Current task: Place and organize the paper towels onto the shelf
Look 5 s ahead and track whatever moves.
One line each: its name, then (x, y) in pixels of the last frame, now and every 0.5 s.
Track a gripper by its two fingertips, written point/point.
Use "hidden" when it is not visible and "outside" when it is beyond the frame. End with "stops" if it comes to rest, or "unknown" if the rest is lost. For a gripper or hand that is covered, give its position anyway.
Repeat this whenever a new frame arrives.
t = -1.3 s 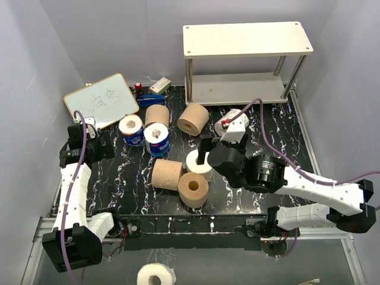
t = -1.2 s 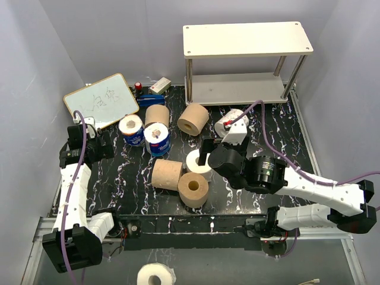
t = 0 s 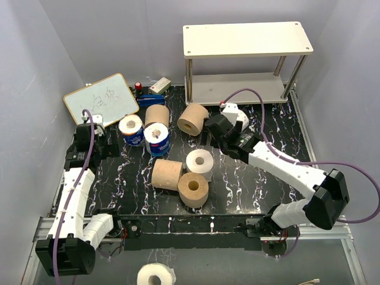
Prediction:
plain white paper roll: (199, 164) (199, 164) (199, 164) (199, 164) (199, 163) (201, 156) (220, 137) (258, 115) (258, 106) (262, 96) (262, 88)
robot's left gripper: (91, 151)/(114, 149) (93, 150)/(116, 148) (95, 149)/(117, 148) (96, 149)/(118, 148) (97, 149)/(119, 148) (97, 149)/(119, 148) (98, 149)/(120, 148) (100, 149)/(122, 148) (102, 148)/(124, 148) (105, 146)/(128, 148) (107, 146)/(129, 149)
robot's right gripper: (206, 137)/(226, 139) (200, 153)/(219, 153) (200, 154)/(218, 155) (202, 155)/(219, 155) (203, 160)/(220, 161) (203, 157)/(208, 158) (222, 129)/(228, 130) (267, 114)/(272, 119) (263, 108)/(266, 113) (267, 98)/(269, 104) (267, 87)/(268, 92)

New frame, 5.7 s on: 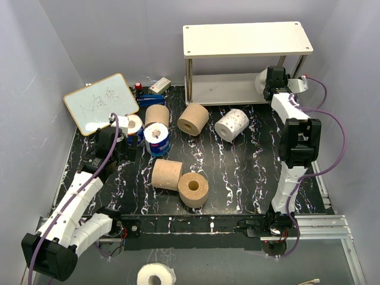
patterned white paper roll: (231, 125) (231, 125) (231, 125) (231, 125) (231, 125) (231, 125) (233, 124) (237, 122) (244, 115) (240, 110) (243, 92)
robot's right gripper: (272, 84)/(274, 90) (273, 72)/(276, 84) (278, 84)/(283, 99) (218, 113)/(238, 115) (218, 139)/(236, 132) (221, 137)/(236, 129) (225, 130)/(239, 124) (235, 124)/(236, 123) (245, 118)/(248, 119) (245, 113)/(247, 116) (242, 99)/(243, 102)

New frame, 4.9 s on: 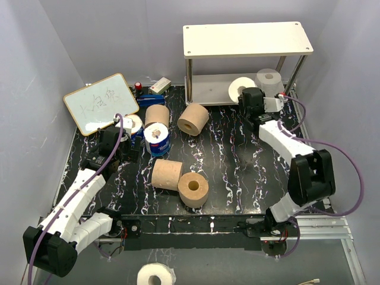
patterned white paper roll: (242, 93) (246, 87) (244, 84) (243, 79) stops
blue-wrapped paper roll: (157, 140) (157, 140) (157, 140) (157, 140) (157, 140) (157, 140) (157, 140) (157, 140) (158, 140) (162, 131) (188, 93)
robot's left gripper: (111, 148)/(132, 151) (111, 148)/(133, 151) (112, 148)/(133, 152) (111, 148)/(133, 152) (109, 148)/(130, 152) (90, 151)/(113, 149) (85, 152)/(107, 149) (87, 154)/(109, 150) stops
robot's right gripper: (243, 98)/(244, 101) (246, 91)/(246, 95) (244, 89)/(244, 93) (250, 69)/(250, 83) (224, 83)/(238, 96) (187, 121)/(208, 121) (162, 114)/(180, 114) (153, 130)/(171, 128) (159, 133)/(173, 131) (168, 130)/(170, 130) (204, 88)/(207, 89)

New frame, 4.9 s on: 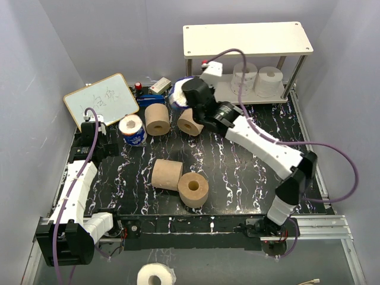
blue-wrapped paper roll: (183, 93) (224, 91) hidden hidden (228, 88) stops
robot's left gripper: (89, 152)/(112, 150) (93, 151)/(115, 150) (97, 150)/(119, 150) (99, 150)/(121, 151) (100, 150)/(121, 151) (100, 151)/(122, 151) (103, 138)/(125, 138) (105, 119)/(119, 111) (91, 132)/(97, 117) stops
robot's right gripper: (195, 93)/(198, 93) (233, 92)/(235, 93) (225, 94)/(226, 96) (233, 85)/(234, 87) (236, 84)/(240, 89) (240, 73)/(250, 85) (226, 83)/(246, 93) (167, 109)/(188, 106) (143, 110)/(162, 105) (133, 126)/(152, 120) (132, 126)/(149, 122)

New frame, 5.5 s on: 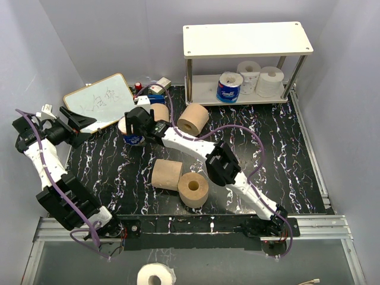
blue and orange wrapped paper roll: (132, 130) (133, 128) (134, 126) (133, 125) (132, 125) (156, 133) (176, 141) (182, 143) (183, 144) (183, 143) (188, 131)
robot's left gripper: (91, 133)/(96, 120) (93, 136)/(98, 123) (95, 139)/(99, 126) (95, 139)/(99, 126) (95, 139)/(99, 126) (96, 140)/(100, 127) stops
robot's right gripper: (131, 129)/(144, 127) (131, 126)/(146, 124) (134, 125)/(148, 125) (134, 124)/(147, 125) (141, 120)/(141, 120) (160, 123)/(160, 123) (185, 134)/(185, 134) (190, 139)/(201, 139) (187, 136)/(197, 135) (187, 136)/(197, 136) (190, 136)/(191, 135)

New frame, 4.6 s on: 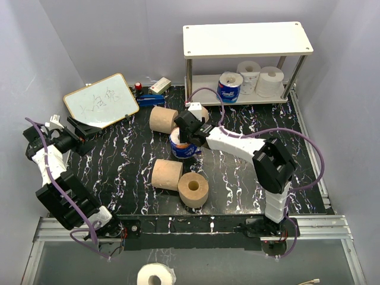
blue and orange wrapped paper roll: (183, 143) (189, 129) (194, 114) (200, 102) (199, 93) (202, 89) stops
robot's left gripper: (97, 142)/(101, 129) (97, 142)/(101, 129) (98, 142)/(102, 129) (98, 142)/(102, 129) (99, 143)/(105, 130) (100, 145)/(105, 132) (101, 145)/(106, 132) (102, 147)/(107, 134) (102, 148)/(107, 135) stops
robot's right gripper: (187, 137)/(196, 136) (190, 136)/(192, 135) (200, 115)/(204, 116) (215, 104)/(218, 106) (207, 95)/(209, 97) (211, 92)/(213, 95) (210, 88)/(212, 91) (209, 87)/(213, 92) (209, 79)/(217, 90) (208, 80)/(222, 95) (203, 98)/(221, 103)

